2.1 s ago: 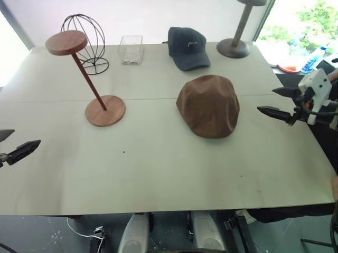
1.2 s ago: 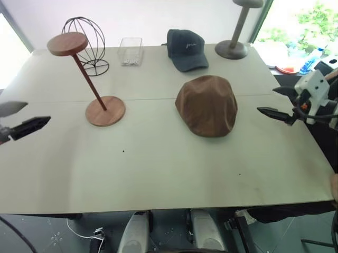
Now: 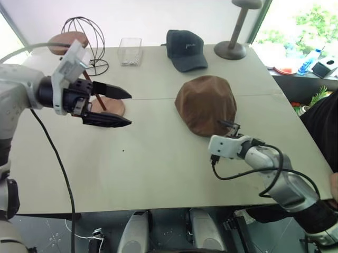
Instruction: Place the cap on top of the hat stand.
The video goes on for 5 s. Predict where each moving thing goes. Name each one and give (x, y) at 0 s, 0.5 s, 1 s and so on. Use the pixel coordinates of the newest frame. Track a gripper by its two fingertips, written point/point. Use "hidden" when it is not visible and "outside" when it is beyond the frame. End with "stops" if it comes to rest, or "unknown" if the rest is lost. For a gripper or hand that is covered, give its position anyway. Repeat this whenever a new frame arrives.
brown flat cap: (207, 106) (205, 106) (206, 105) (198, 86) (137, 19) (37, 15) (42, 47) (62, 62) (63, 62) (70, 62) (70, 62)
left gripper: (132, 97)/(132, 122) (133, 95)/(134, 120) (133, 90)/(136, 115) (127, 79)/(133, 103) outside outside outside outside (1, 24)/(19, 49) (33, 56)/(58, 87) (61, 61)/(75, 91)
right gripper: (218, 121)/(212, 139) (214, 110)/(211, 129) (211, 118)/(212, 124) (206, 92)/(206, 99) (153, 12)/(153, 20) (58, 6)/(58, 12) (60, 36)/(61, 44) (81, 61)/(86, 84) (104, 76)/(107, 109) (185, 61)/(177, 89) (194, 51)/(190, 72)

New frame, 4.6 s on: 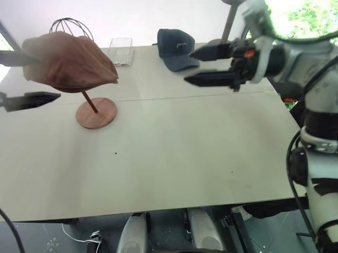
brown flat cap: (70, 62) (70, 62) (70, 62) (69, 61) (68, 57) (70, 53) (67, 56) (64, 63) (67, 66) (66, 66) (60, 65)
left gripper: (42, 61)/(61, 95) (65, 61)/(79, 90) (89, 61)/(96, 85) (94, 62)/(97, 75) (89, 59)/(91, 65) (77, 50)/(73, 58) (59, 55)/(56, 69) (39, 70)/(45, 84) (23, 84)/(42, 103) (24, 74)/(48, 100) (23, 74)/(37, 89)
right gripper: (189, 55)/(183, 79) (196, 50)/(191, 70) (203, 45)/(199, 61) (206, 44)/(201, 61) (206, 44)/(201, 61) (204, 51)/(199, 67) (205, 55)/(199, 71) (204, 54)/(199, 70) (201, 52)/(196, 67) (198, 49)/(194, 66) (198, 48)/(195, 66)

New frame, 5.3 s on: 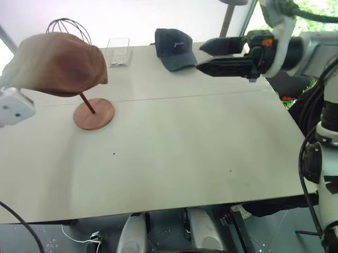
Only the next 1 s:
left gripper: (19, 73)/(25, 81) (12, 79)/(17, 87) (0, 95)/(24, 112)

